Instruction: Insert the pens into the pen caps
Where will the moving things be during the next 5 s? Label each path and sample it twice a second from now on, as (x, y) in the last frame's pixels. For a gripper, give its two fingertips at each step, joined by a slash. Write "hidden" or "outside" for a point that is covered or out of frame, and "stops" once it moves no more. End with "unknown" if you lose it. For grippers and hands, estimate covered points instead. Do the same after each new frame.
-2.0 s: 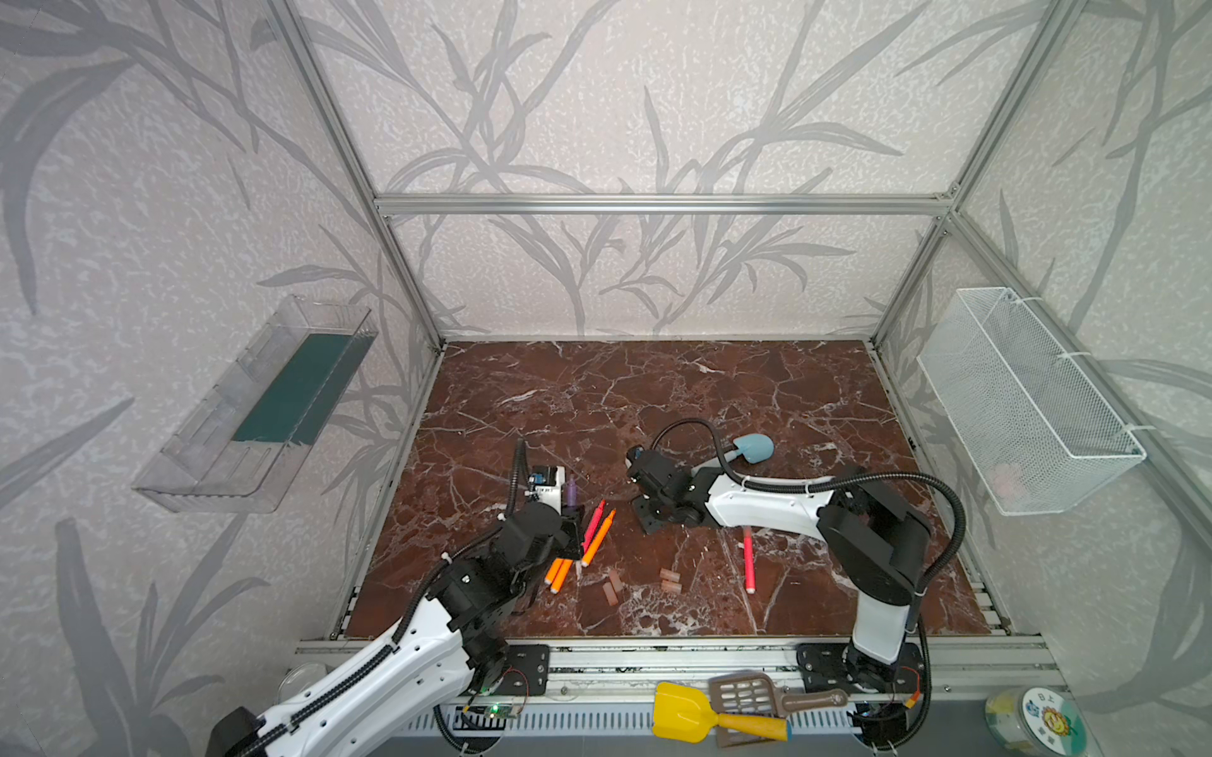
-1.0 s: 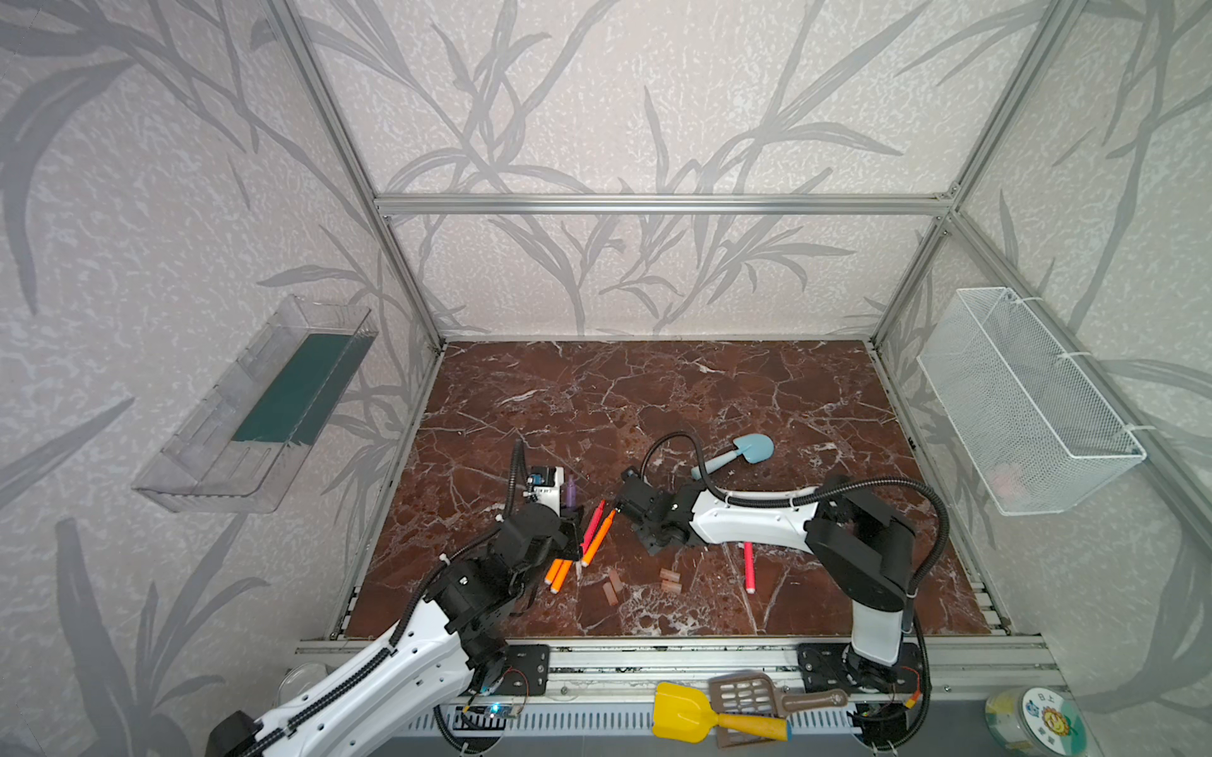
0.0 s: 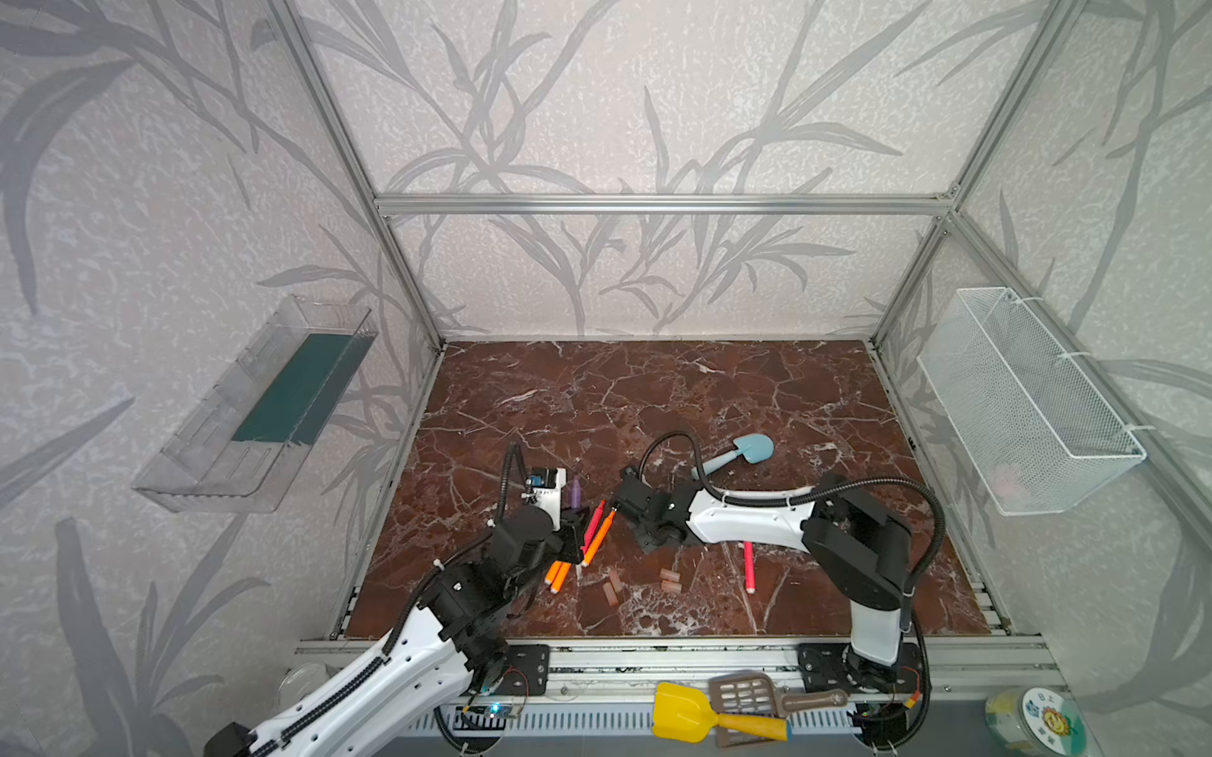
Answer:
purple pen: (574, 513) (611, 523) (632, 527) stops
translucent pink pen cap: hidden hidden (642, 466) (640, 470) (638, 477) (637, 478) (637, 479) (633, 479) (631, 479) (631, 485) (630, 494)
robot's left gripper: (582, 509)/(588, 510) (628, 517)/(632, 519) (653, 527)/(656, 530) stops
robot's right gripper: (648, 522)/(653, 519) (677, 475)/(682, 473) (649, 454)/(653, 453) (642, 456)/(645, 455) (637, 465)/(640, 463) (636, 465)/(639, 463) (638, 465)/(640, 463) (636, 466)/(639, 464) (631, 465)/(634, 463) (628, 473)/(631, 471) (631, 491)/(634, 489)

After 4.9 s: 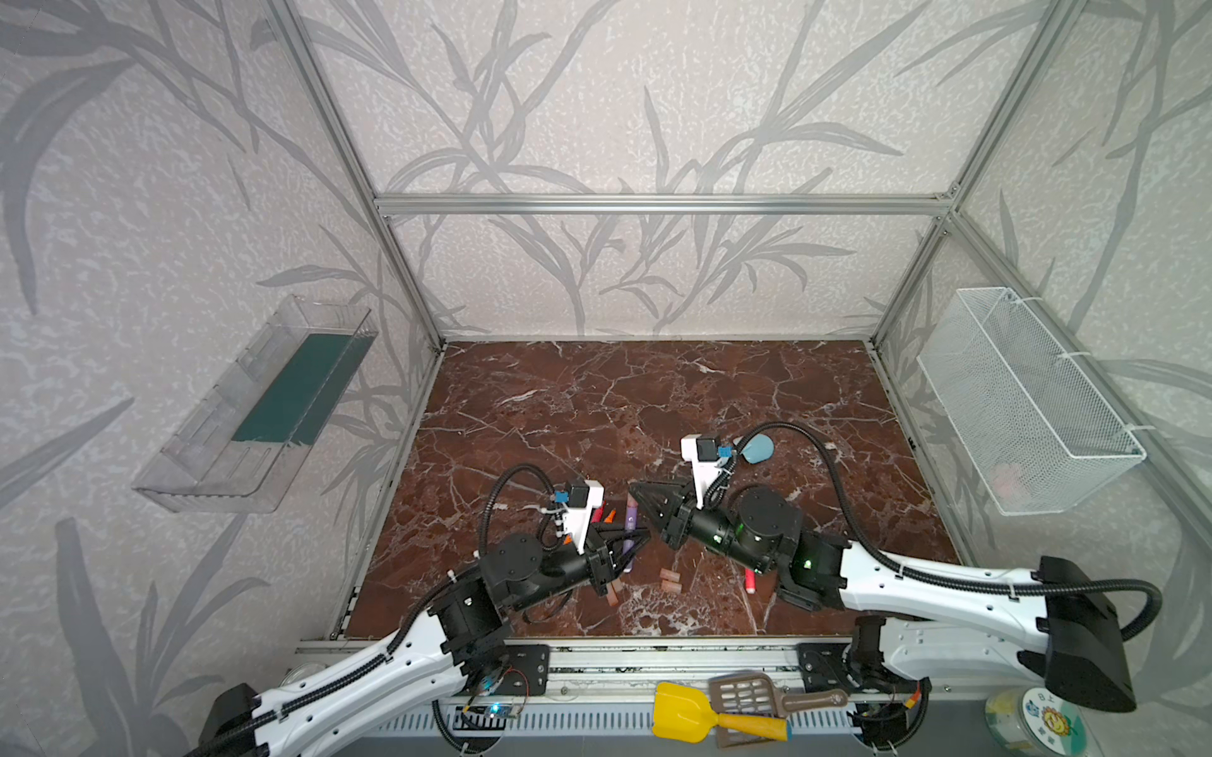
robot's left gripper: (644, 527)/(647, 530) (638, 517)/(643, 520) (631, 507)/(635, 511) (628, 507)/(632, 512) (643, 513)/(647, 518) (645, 514)/(649, 518) (644, 511)/(648, 516) (641, 510)/(645, 515) (641, 513)/(646, 518) (646, 530)/(649, 535) (641, 535)/(644, 541)
robot's right gripper: (630, 488)/(632, 486) (632, 513)/(632, 513) (667, 494)/(679, 484) (664, 487)/(687, 469) (639, 479)/(664, 461) (616, 460)/(631, 451) (614, 460)/(619, 457) (624, 468)/(629, 467) (624, 474)/(629, 472) (626, 491)/(631, 489) (629, 497)/(635, 496)

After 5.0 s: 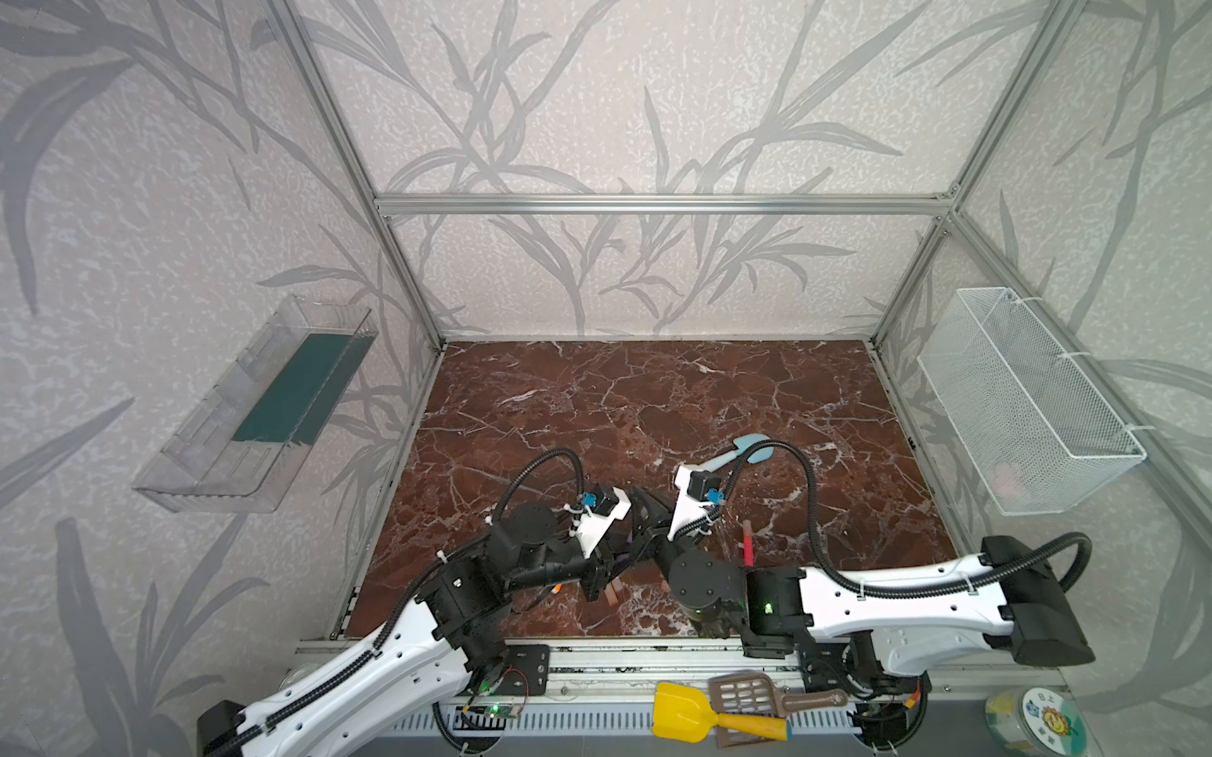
purple pen: hidden hidden (629, 533) (648, 539) (688, 556) (727, 574) stops
translucent pink pen cap: hidden hidden (638, 493) (642, 492) hidden hidden hidden hidden hidden (718, 545) (718, 545)
robot's left gripper: (641, 535)/(644, 541) (644, 536)/(646, 542) (648, 518)/(650, 523) (655, 520)/(658, 525) (581, 463)/(618, 467) (555, 466)/(597, 463) (532, 484)/(576, 475) (541, 487)/(589, 476) (544, 489)/(593, 478) (565, 513)/(604, 515) (582, 532)/(604, 536)
robot's right gripper: (629, 497)/(635, 496) (617, 494)/(623, 491) (622, 511)/(636, 501) (625, 503)/(630, 499) (700, 502)/(706, 500) (719, 541)/(724, 540) (716, 560)/(721, 559) (713, 552)/(729, 549) (721, 531)/(744, 528) (720, 530)/(744, 525) (714, 514)/(738, 508)

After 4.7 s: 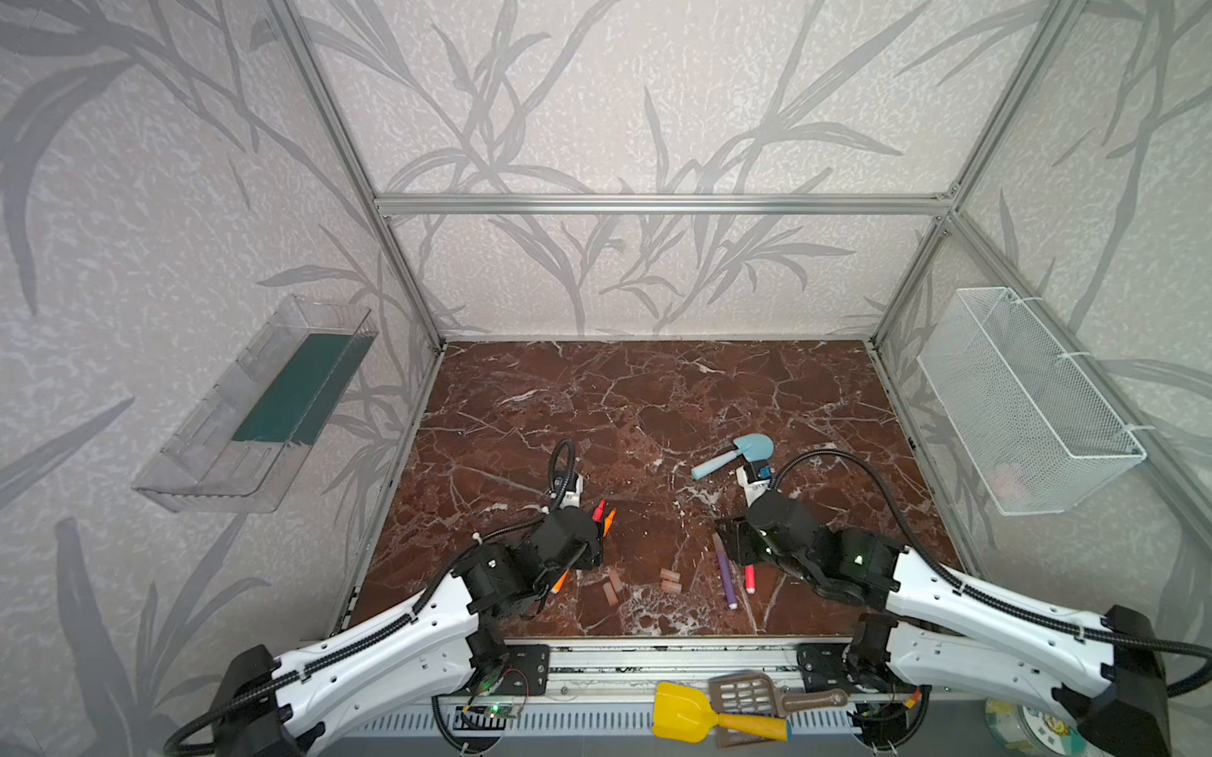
orange pen: (598, 537) hidden hidden hidden hidden hidden hidden (634, 524) stops
robot's left gripper: (569, 521)/(603, 525) (595, 535)/(609, 538) (598, 538)/(613, 541) (594, 539)/(612, 543) (596, 542)/(610, 545) (606, 537)/(614, 538) (611, 532)/(617, 533) (629, 527)/(634, 528) (637, 530)/(641, 532) stops
robot's right gripper: (715, 524)/(739, 519) (718, 518)/(741, 512) (722, 523)/(746, 517) (731, 528)/(754, 523) (731, 532)/(754, 526) (727, 532)/(750, 526) (712, 529)/(734, 524) (659, 535)/(678, 532) (627, 514)/(645, 513) (628, 508)/(634, 508) (624, 503)/(628, 504)

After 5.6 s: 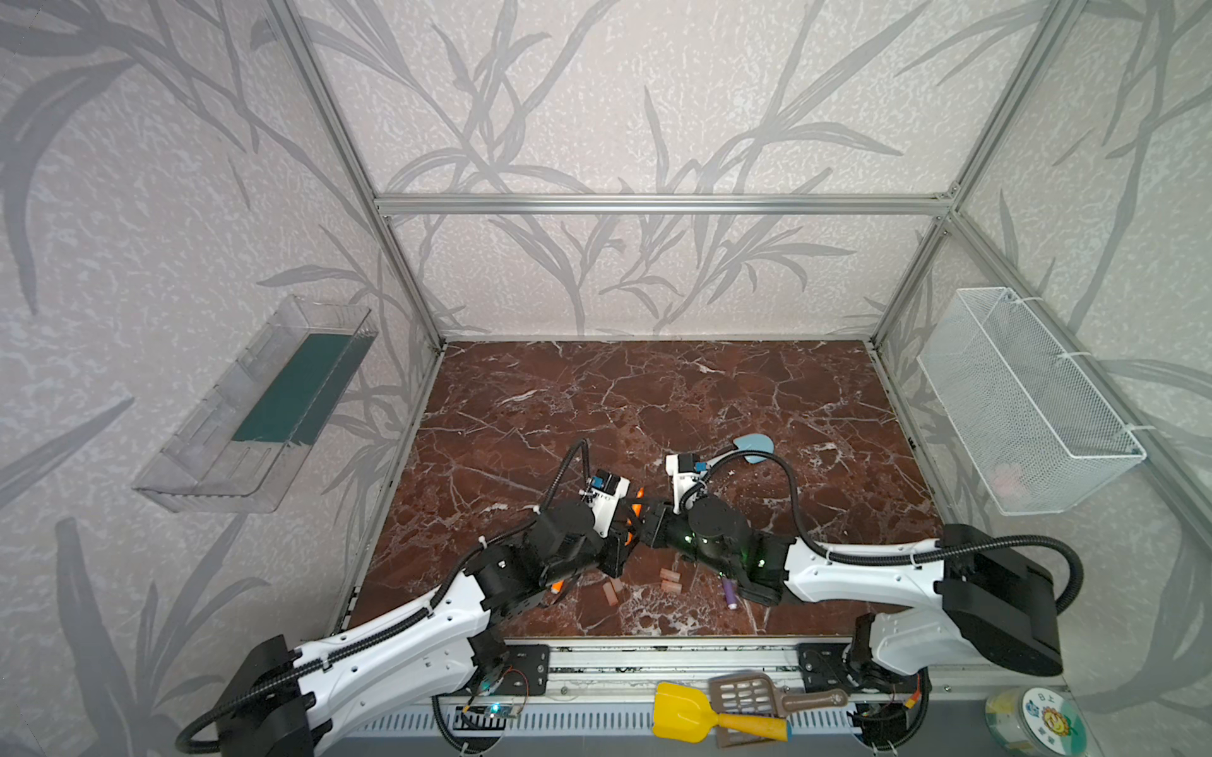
orange pen: (633, 522) (604, 517) (574, 519) (556, 523) stops
robot's left gripper: (640, 527)/(644, 530) (613, 519)/(619, 520) (580, 523)/(586, 523) (559, 524)/(565, 524) stops
robot's right gripper: (622, 503)/(625, 504) (668, 515)/(684, 513) (632, 578)/(651, 568) (614, 596)/(629, 586) (613, 596)/(626, 587) (618, 590)/(631, 581) (622, 559)/(634, 553) (618, 532)/(630, 527) (621, 530)/(635, 524) (629, 525)/(642, 519) (634, 510)/(647, 506)

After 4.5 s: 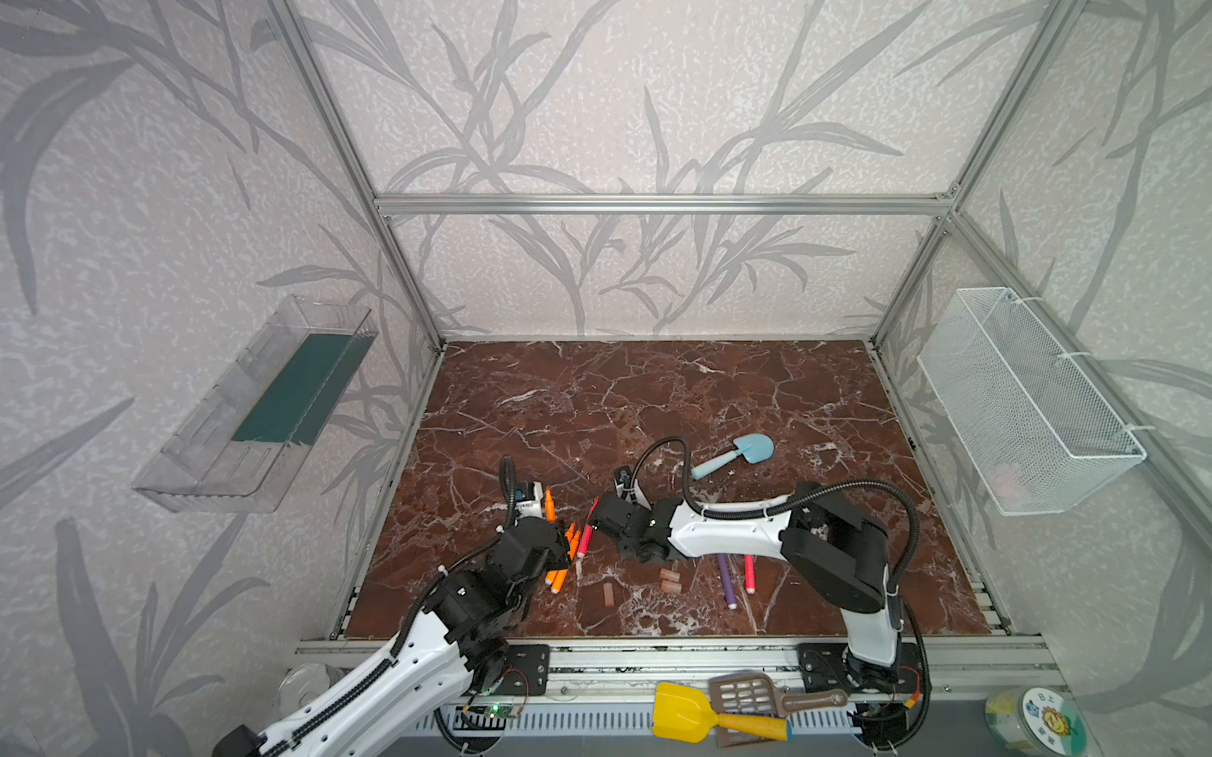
orange pen: (553, 522) (553, 522) (555, 521) (555, 520) (555, 520) (566, 520) (577, 520) (596, 523) (629, 531) (643, 533) (645, 532)
robot's left gripper: (557, 525)/(562, 524) (558, 525)/(563, 524) (560, 523)/(565, 522) (560, 523)/(566, 522) (560, 522)/(566, 522) (560, 522)/(566, 522) (569, 523)/(575, 523) (610, 527)/(615, 528) (653, 542)/(657, 544) stops
robot's right gripper: (629, 525)/(642, 519) (634, 510)/(647, 506) (616, 506)/(636, 499) (619, 516)/(636, 510) (623, 515)/(634, 511) (620, 512)/(628, 510) (623, 512)/(628, 510) (666, 482)/(671, 482) (676, 473)/(681, 473) (655, 475)/(659, 474) (650, 475)/(654, 475)

